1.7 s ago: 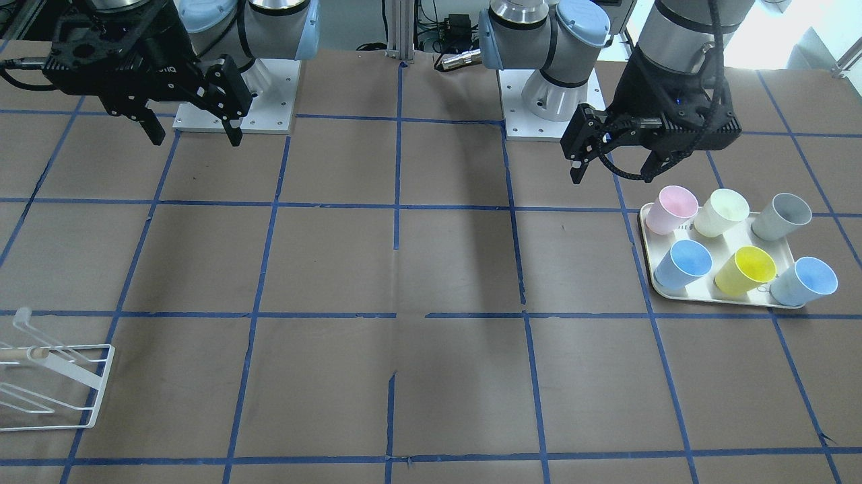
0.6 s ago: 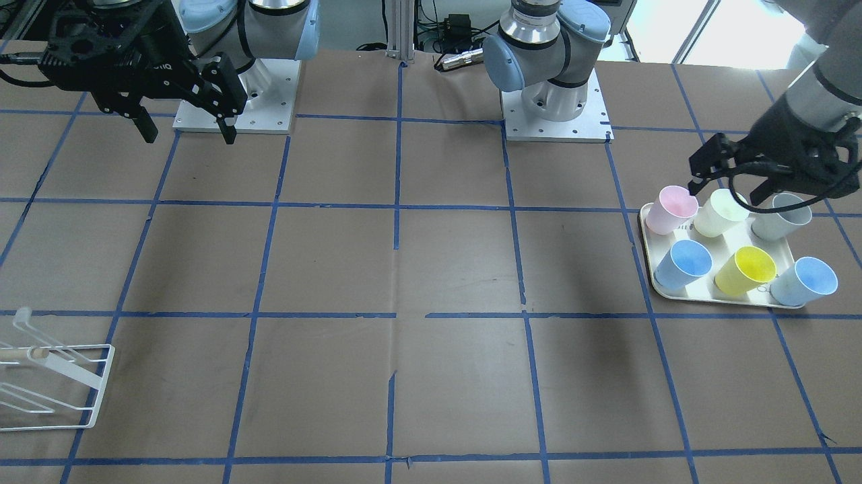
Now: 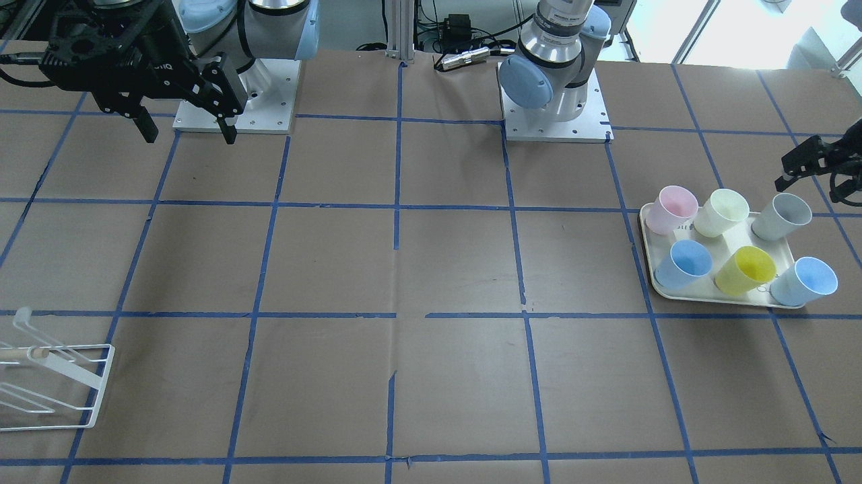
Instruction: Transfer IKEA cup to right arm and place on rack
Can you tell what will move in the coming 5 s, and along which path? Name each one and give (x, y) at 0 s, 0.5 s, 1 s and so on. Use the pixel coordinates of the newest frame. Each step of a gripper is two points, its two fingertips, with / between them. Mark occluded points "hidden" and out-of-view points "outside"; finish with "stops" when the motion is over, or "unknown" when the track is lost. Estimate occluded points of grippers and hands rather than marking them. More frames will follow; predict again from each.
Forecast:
grey plastic cup: (780, 216) (780, 216) (780, 216) (780, 216) (782, 216) (800, 209) (783, 199) (719, 184) (640, 166) (501, 137) (420, 105)
robot's left gripper: (829, 198)/(779, 188) (850, 212)/(805, 203) (843, 219)/(802, 211) (823, 219)/(786, 214) (804, 217)/(791, 216) (812, 212)/(811, 212) (836, 196)/(836, 195) (786, 192)/(785, 191) (659, 174)/(658, 173) (513, 149)/(513, 148) (420, 113)/(420, 112)
robot's right gripper: (228, 140)/(157, 139) (228, 140)/(157, 139) (228, 139)/(157, 138) (228, 139)/(157, 139) (228, 139)/(157, 139) (228, 139)/(157, 139) (231, 136)/(161, 136) (242, 126)/(182, 130) (268, 87)/(230, 97) (300, 56)/(278, 71) (304, 52)/(288, 70)

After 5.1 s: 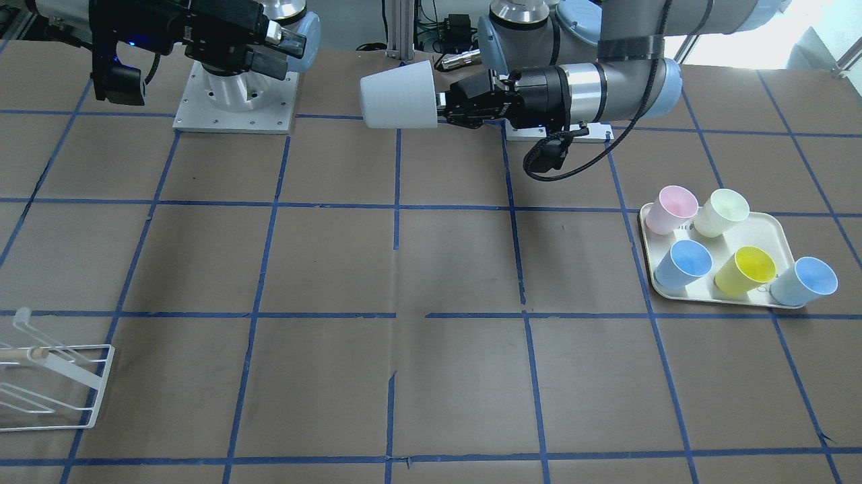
grey plastic cup: (400, 95) (372, 72) (367, 62) (365, 54) (365, 48) stops
robot's left gripper: (410, 107)/(410, 107) (379, 85)/(379, 85) (375, 75)/(375, 74) (373, 71)/(373, 70) (372, 67)/(373, 66) stops
robot's right gripper: (303, 49)/(286, 71) (305, 56)/(288, 80) (308, 56)/(289, 88) (315, 50)/(299, 88) (323, 42)/(309, 76) (328, 33)/(317, 65) (336, 29)/(324, 62) (348, 26)/(334, 58) (348, 31)/(334, 63) stops

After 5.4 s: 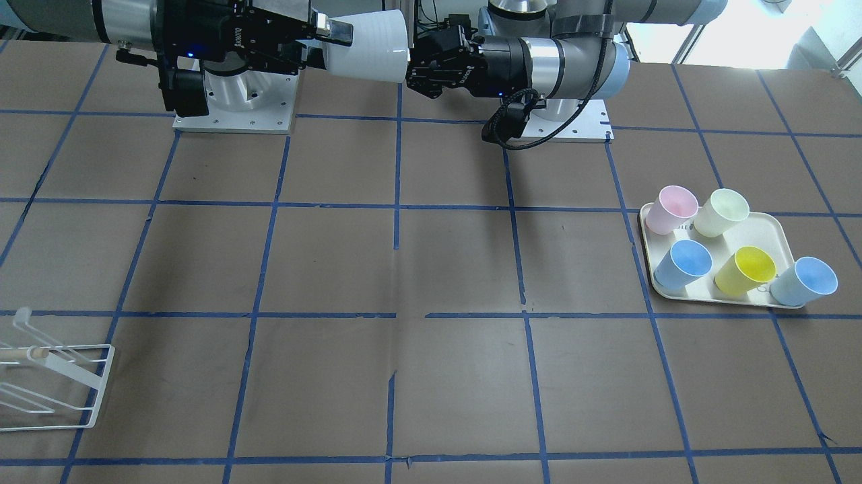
grey plastic cup: (368, 46) (355, 60) (343, 75) (318, 96) (250, 143) (182, 189) (122, 223) (62, 257) (27, 286) (23, 305) (28, 313)
robot's left gripper: (372, 64)/(373, 62) (375, 73)/(382, 48) (390, 78)/(406, 47) (440, 125)/(443, 103) (480, 174)/(463, 162) (563, 221)/(524, 220) (637, 193)/(575, 196) (630, 163)/(562, 164) (646, 152)/(580, 153) (655, 144)/(590, 147) (651, 144)/(586, 149)
robot's right gripper: (350, 37)/(339, 60) (348, 38)/(338, 61) (334, 50)/(325, 71) (310, 85)/(298, 102) (271, 128)/(245, 137) (189, 178)/(151, 178) (93, 221)/(47, 213) (33, 255)/outside (19, 281)/outside (14, 301)/outside (25, 310)/outside

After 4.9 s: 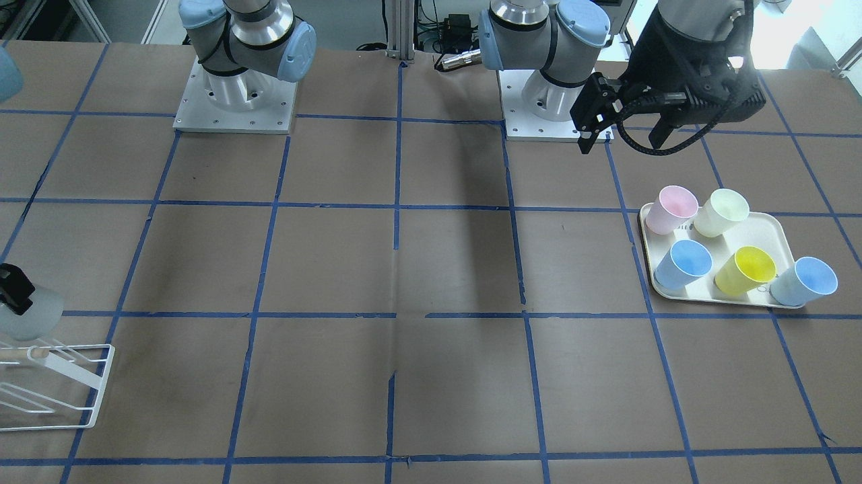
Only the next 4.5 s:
grey plastic cup: (27, 312) (31, 317) (36, 323) stops
robot's right gripper: (21, 307)/outside (31, 315)/outside (29, 327)/outside (20, 295)/outside (50, 206)/outside (157, 170)/(84, 163) (257, 178)/(184, 180) (260, 144)/(185, 148) (226, 136)/(151, 136) (214, 135)/(137, 133)

